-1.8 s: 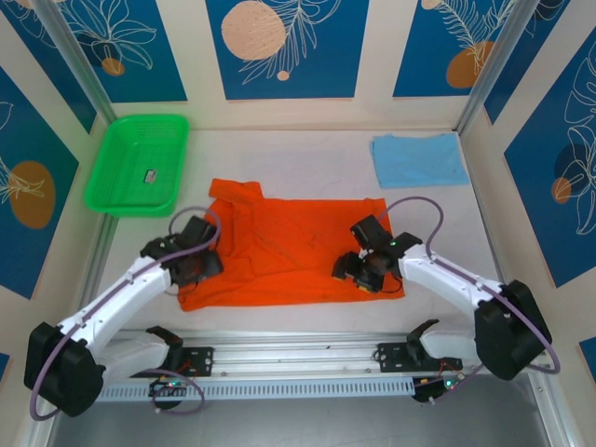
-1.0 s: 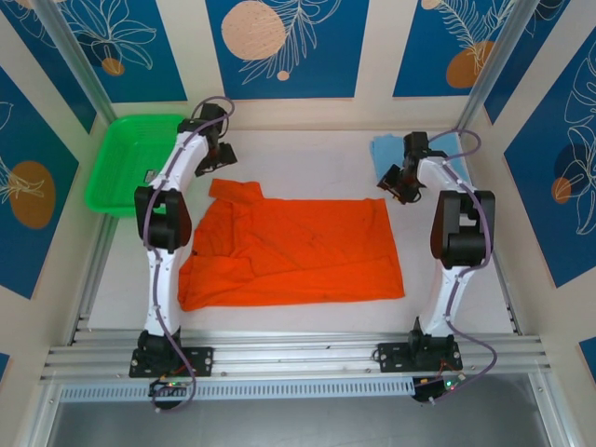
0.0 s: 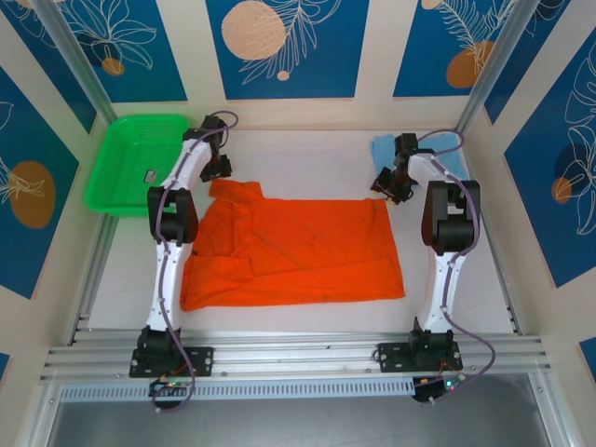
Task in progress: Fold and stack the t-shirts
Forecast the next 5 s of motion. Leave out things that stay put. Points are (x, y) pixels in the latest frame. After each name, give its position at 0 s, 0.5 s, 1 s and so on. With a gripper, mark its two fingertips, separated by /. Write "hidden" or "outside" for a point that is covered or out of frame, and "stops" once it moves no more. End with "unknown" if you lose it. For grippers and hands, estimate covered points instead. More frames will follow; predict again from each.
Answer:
robot's left gripper: (212, 180)/(222, 177) (219, 176)/(219, 176) (224, 171)/(224, 171) (242, 144)/(242, 144) (250, 135)/(250, 135) (243, 144)/(243, 144) (244, 145)/(244, 145) (247, 146)/(247, 146) (237, 159)/(237, 159) (218, 204)/(218, 204) (198, 241)/(203, 238)
robot's right gripper: (377, 192)/(387, 198) (381, 194)/(385, 197) (383, 197)/(383, 197) (393, 187)/(393, 187) (378, 190)/(389, 197) (381, 198)/(385, 200) (388, 198)/(388, 198) (398, 192)/(398, 192) (397, 196)/(397, 196) (398, 220)/(398, 220) (401, 231)/(402, 232)

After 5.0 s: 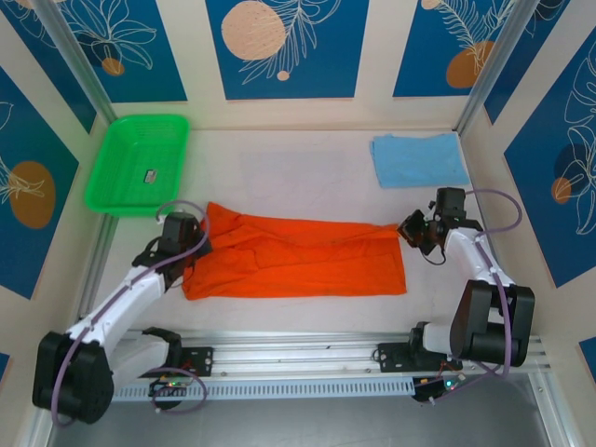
robot's left gripper: (197, 242)/(203, 239) (182, 239)/(201, 228) (200, 200)/(223, 192) (212, 207)/(215, 206) (201, 204)/(202, 203) (195, 192)/(211, 185) (222, 216)/(231, 214) (220, 217)/(229, 215) stops
robot's right gripper: (401, 231)/(402, 232) (399, 226)/(408, 238) (378, 219)/(386, 224) (382, 226)/(389, 230) (394, 225)/(402, 232) (360, 201)/(375, 212) (261, 211)/(270, 212) (251, 220)/(261, 220) (252, 226)/(254, 226) (255, 247)/(257, 247) (258, 261)/(268, 256)

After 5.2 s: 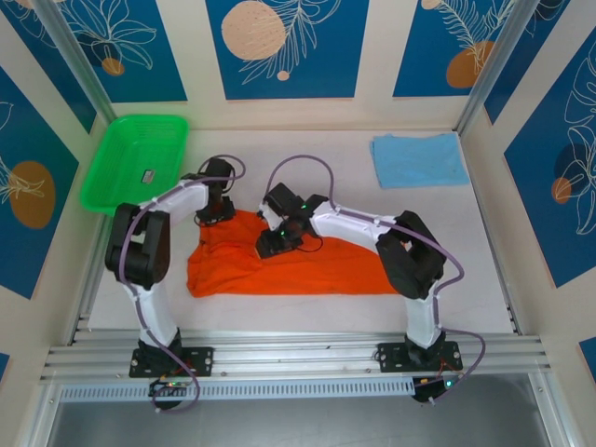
orange t-shirt: (297, 255) (297, 256) (296, 258) (296, 255) (296, 248) (298, 236) (297, 229) (297, 229) (309, 228) (301, 232) (292, 235)
robot's left gripper: (215, 220)/(224, 217) (234, 229)/(242, 227) (230, 258)/(239, 257) (229, 223)/(238, 221) (238, 210)/(244, 209) (253, 180)/(263, 178) (247, 166)/(267, 162) (240, 193)/(254, 190) (260, 178)/(273, 176) (284, 173)/(299, 170) (254, 155)/(277, 151)
robot's right gripper: (263, 253)/(273, 250) (318, 226)/(327, 228) (350, 216)/(358, 221) (377, 218)/(383, 225) (393, 235)/(397, 243) (396, 243)/(400, 252) (382, 232)/(392, 244) (332, 266)/(346, 270) (325, 273)/(338, 277) (278, 282)/(290, 288) (255, 284)/(269, 290)

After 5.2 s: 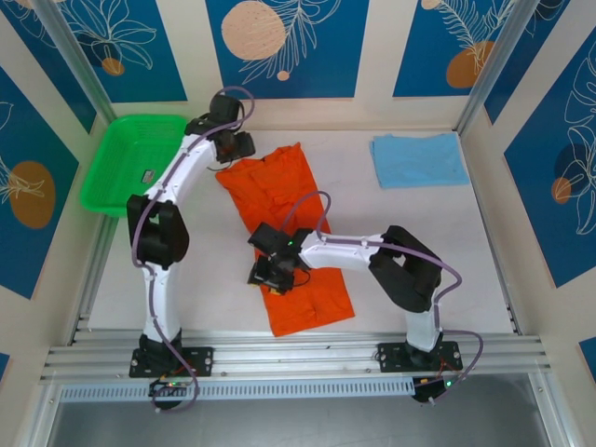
orange t-shirt: (289, 237) (291, 238) (281, 237) (279, 236) (279, 236) (279, 236) (280, 235) (280, 234) (282, 219) (283, 201) (282, 199)
robot's left gripper: (235, 155)/(250, 151) (243, 184)/(253, 181) (259, 168)/(271, 165) (253, 151)/(280, 143) (237, 215)/(261, 209) (218, 297)/(233, 295) (225, 313)/(234, 311) (232, 311)/(232, 311) (252, 247)/(252, 247) (250, 200)/(250, 200) (240, 198)/(246, 195)
robot's right gripper: (256, 284)/(270, 289) (267, 296)/(281, 299) (238, 289)/(252, 293) (231, 280)/(253, 283) (297, 299)/(317, 303) (305, 321)/(322, 325) (305, 322)/(312, 323) (308, 314)/(308, 314) (317, 255)/(317, 255) (316, 212)/(316, 212) (313, 199)/(317, 203)

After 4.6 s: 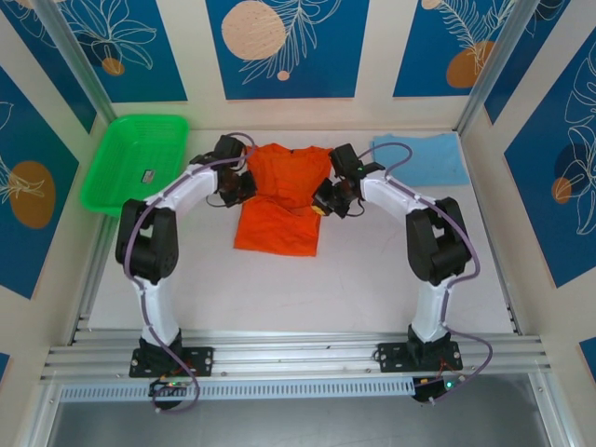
orange t-shirt: (283, 200) (282, 198) (282, 198) (275, 209) (267, 220) (261, 229) (261, 229) (261, 229) (264, 235) (269, 246) (272, 234)
robot's left gripper: (251, 197)/(251, 197) (231, 200)/(246, 191) (251, 204)/(261, 200) (249, 238)/(258, 236) (239, 273)/(251, 271) (224, 249)/(246, 244) (214, 295)/(232, 290) (222, 294)/(231, 290) (225, 291)/(225, 291) (229, 308)/(229, 308) (238, 272)/(238, 272)
robot's right gripper: (316, 209)/(316, 209) (315, 196)/(323, 205) (299, 226)/(306, 231) (293, 253)/(297, 255) (303, 272)/(309, 275) (289, 246)/(303, 252) (303, 273)/(319, 278) (305, 276)/(314, 279) (308, 277)/(308, 277) (314, 302)/(314, 302) (311, 273)/(311, 273)

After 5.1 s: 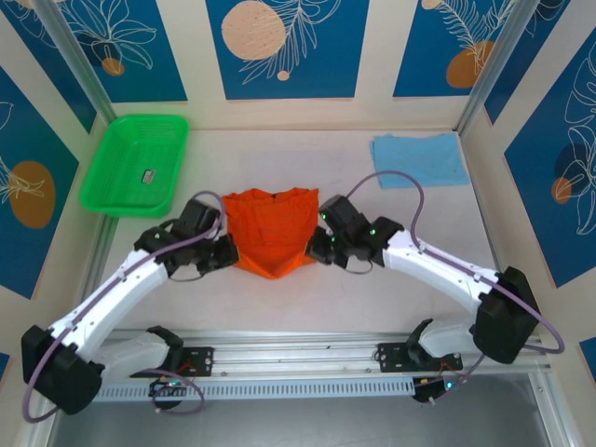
orange t-shirt: (272, 230) (270, 221) (271, 214) (271, 213) (269, 217) (268, 218) (268, 219) (267, 218) (277, 211) (326, 182) (350, 157)
robot's left gripper: (235, 258)/(235, 258) (227, 204)/(227, 204) (223, 184)/(240, 171) (238, 200)/(255, 193) (228, 239)/(248, 231) (205, 233)/(235, 220) (181, 218)/(218, 211) (181, 252)/(217, 251) (181, 247)/(217, 246) stops
robot's right gripper: (310, 254)/(310, 254) (307, 204)/(307, 204) (305, 177)/(313, 186) (284, 219)/(291, 224) (293, 235)/(302, 242) (310, 227)/(325, 237) (299, 207)/(319, 213) (297, 220)/(312, 221) (307, 211)/(308, 211) (360, 171)/(360, 171) (379, 129)/(379, 129)

